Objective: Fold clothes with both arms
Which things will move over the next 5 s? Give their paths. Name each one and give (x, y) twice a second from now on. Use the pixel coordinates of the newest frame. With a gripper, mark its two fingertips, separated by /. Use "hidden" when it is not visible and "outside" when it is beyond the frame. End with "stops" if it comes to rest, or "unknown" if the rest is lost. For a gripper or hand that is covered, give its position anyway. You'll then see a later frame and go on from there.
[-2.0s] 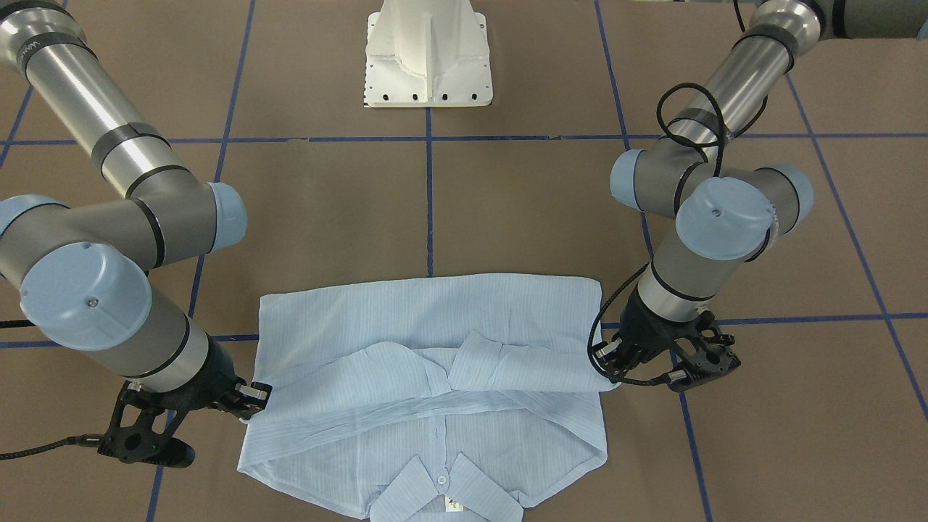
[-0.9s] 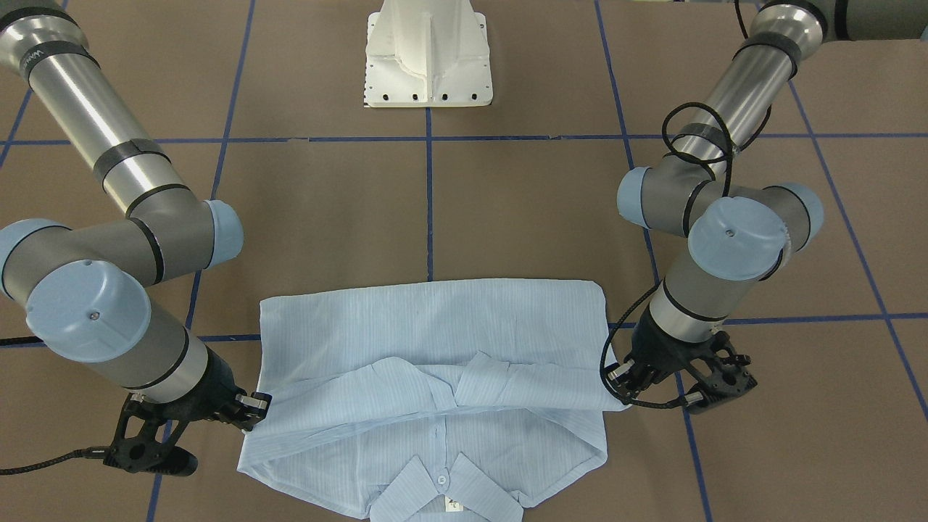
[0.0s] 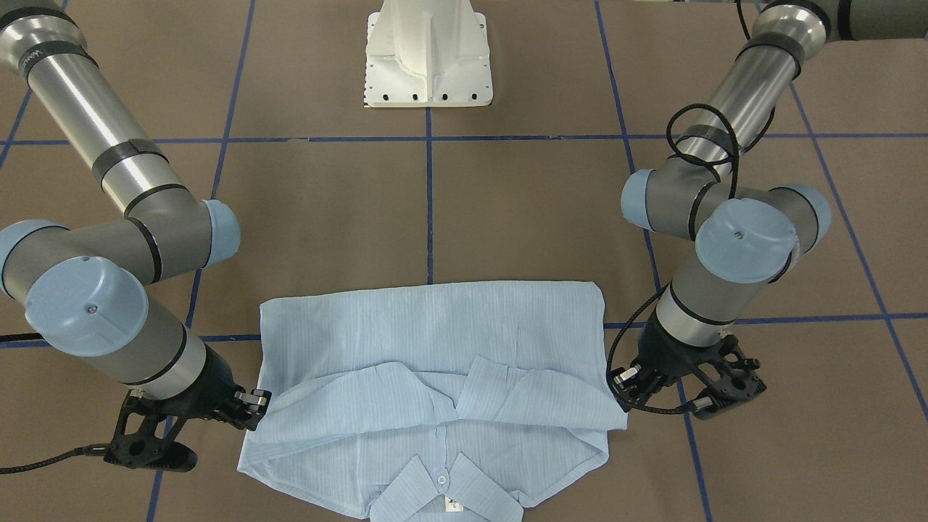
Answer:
light blue shirt: (431, 396) (431, 396) (431, 396) (431, 396) (431, 396) (431, 395) (427, 392) (407, 369) (342, 279) (308, 230) (306, 224)
robot's left gripper: (636, 402)/(620, 408) (654, 391)/(605, 409) (656, 390)/(607, 408) (656, 389)/(607, 407) (655, 388)/(606, 406) (655, 388)/(606, 405) (659, 388)/(609, 406) (668, 377)/(619, 394) (658, 360)/(609, 378) (637, 333)/(590, 349) (583, 298)/(535, 309)
robot's right gripper: (259, 423)/(240, 422) (263, 402)/(208, 402) (281, 343)/(228, 348) (297, 323)/(251, 329) (290, 311)/(252, 316) (283, 310)/(262, 313) (268, 290)/(268, 290) (234, 220)/(234, 220) (231, 112)/(230, 112) (257, 46)/(255, 47) (276, 48)/(246, 75)

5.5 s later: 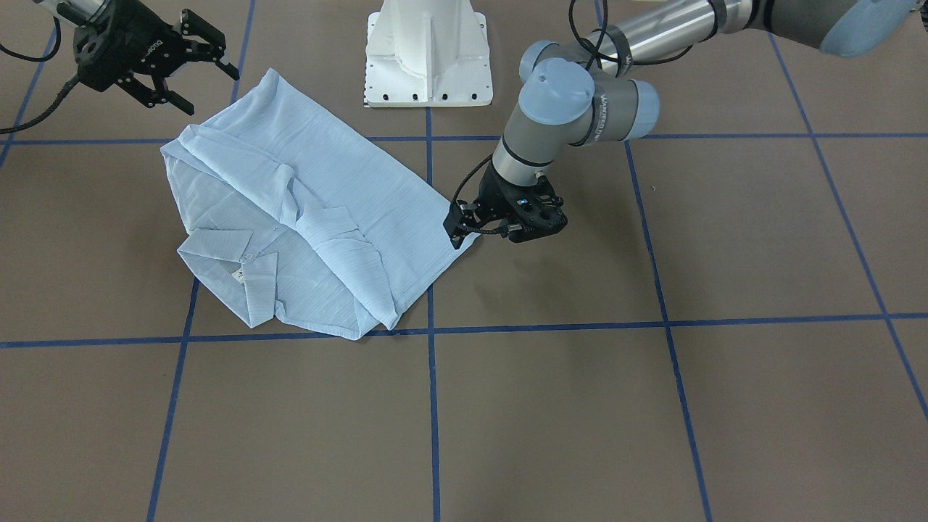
light blue shirt: (303, 219) (303, 219) (303, 219) (315, 224) (342, 235) (368, 250) (389, 290) (396, 303) stops
robot's left gripper: (499, 237)/(455, 247) (479, 219)/(439, 228) (475, 222)/(446, 229) (461, 223)/(459, 224) (486, 237)/(486, 237) (515, 309)/(515, 309) (508, 393)/(508, 393) (512, 422)/(511, 423) (583, 422)/(533, 432) (641, 357)/(586, 362) (655, 297)/(601, 299)
robot's right gripper: (237, 79)/(196, 111) (227, 84)/(184, 116) (226, 84)/(183, 116) (223, 85)/(180, 117) (222, 87)/(179, 119) (223, 89)/(180, 120) (223, 90)/(180, 121) (232, 102)/(189, 133) (254, 130)/(210, 160) (319, 162)/(271, 187) (390, 162)/(342, 180)

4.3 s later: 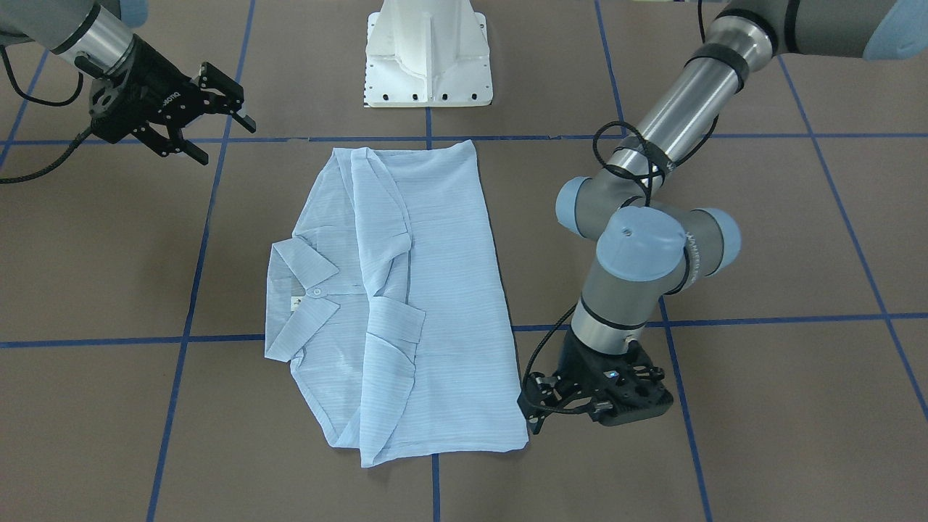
robot's left gripper: (620, 391)/(565, 399) (650, 318)/(595, 322) (656, 290)/(602, 292) (653, 288)/(600, 289) (651, 287)/(598, 289) (642, 286)/(589, 287) (622, 279)/(570, 280) stops
robot's right gripper: (281, 150)/(235, 178) (364, 165)/(315, 186) (402, 165)/(356, 180) (396, 165)/(353, 178) (391, 166)/(349, 179) (375, 176)/(333, 189) (319, 183)/(274, 194) (282, 178)/(233, 188) (342, 202)/(294, 215) (352, 217)/(306, 231) (340, 230)/(293, 244)

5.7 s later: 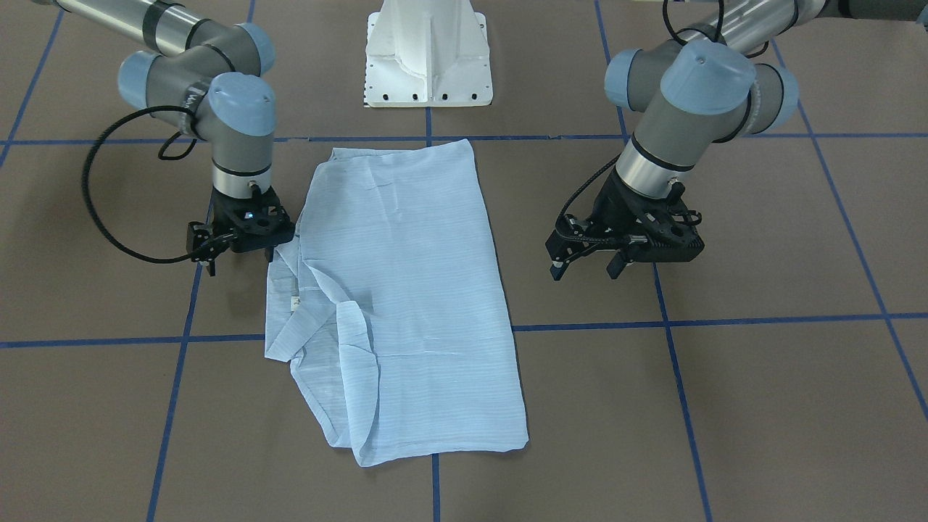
robot's left gripper: (608, 277)/(555, 278) (605, 276)/(552, 277) (607, 279)/(555, 280) (611, 283)/(559, 285) (609, 284)/(558, 285) (602, 282)/(550, 283) (589, 273)/(536, 272) (525, 199)/(477, 197) (484, 143)/(443, 147) (481, 146)/(445, 153) (475, 147)/(446, 152)
robot's right gripper: (268, 259)/(216, 272) (266, 251)/(209, 269) (337, 279)/(283, 301) (365, 296)/(317, 319) (357, 305)/(309, 326) (298, 332)/(246, 355) (253, 339)/(195, 367) (242, 289)/(185, 315) (254, 225)/(200, 244) (279, 190)/(228, 206) (282, 185)/(231, 201)

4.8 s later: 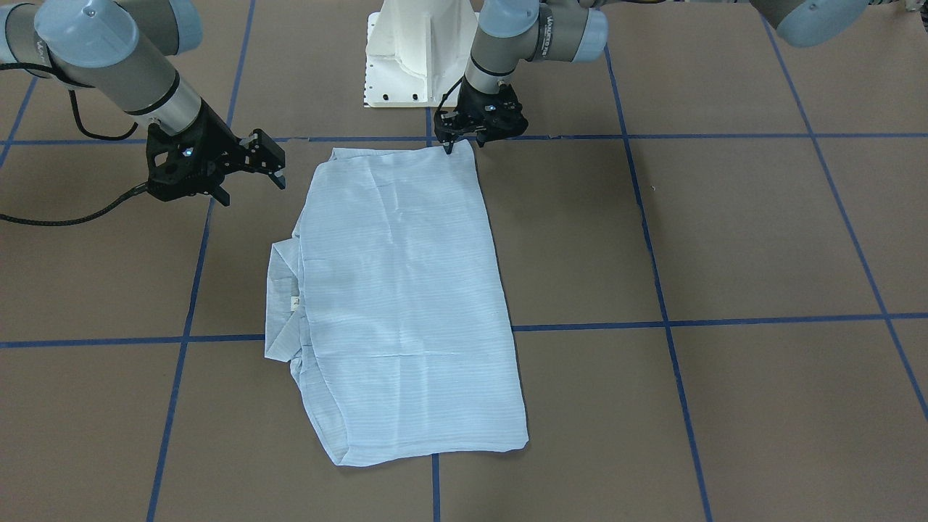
robot's left gripper: (478, 146)/(445, 153) (472, 149)/(446, 154) (469, 151)/(443, 155) (470, 153)/(445, 157) (466, 154)/(446, 157) (454, 159)/(453, 159) stops
robot's right gripper: (282, 186)/(231, 202) (281, 185)/(230, 201) (279, 186)/(228, 201) (280, 186)/(229, 201) (280, 185)/(229, 201) (284, 183)/(233, 198) (319, 175)/(271, 179) (363, 165)/(318, 154) (372, 168)/(332, 148) stops

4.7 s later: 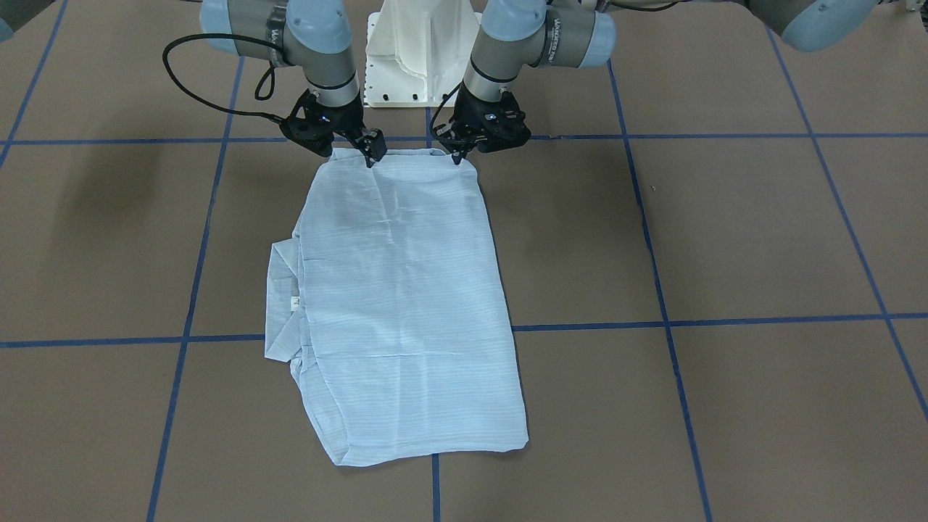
light blue shirt: (400, 307) (400, 307) (400, 307) (400, 307) (399, 307) (399, 307) (400, 299) (404, 267) (411, 226) (413, 217) (415, 212)
robot's left gripper: (455, 163)/(455, 163) (456, 164)/(455, 164) (456, 164)/(456, 165) (456, 165)/(456, 165) (457, 165)/(456, 165) (458, 166)/(457, 166) (461, 157)/(461, 157) (472, 111)/(471, 111) (477, 54)/(477, 54) (485, 68)/(485, 68) (504, 137)/(504, 138)
robot's right gripper: (370, 164)/(332, 144) (365, 168)/(327, 147) (363, 170)/(326, 149) (359, 168)/(332, 154) (353, 165)/(341, 159) (348, 163)/(347, 163) (357, 149)/(357, 148) (371, 111)/(371, 111) (387, 46)/(387, 46) (384, 55)/(384, 55) (393, 119)/(392, 119)

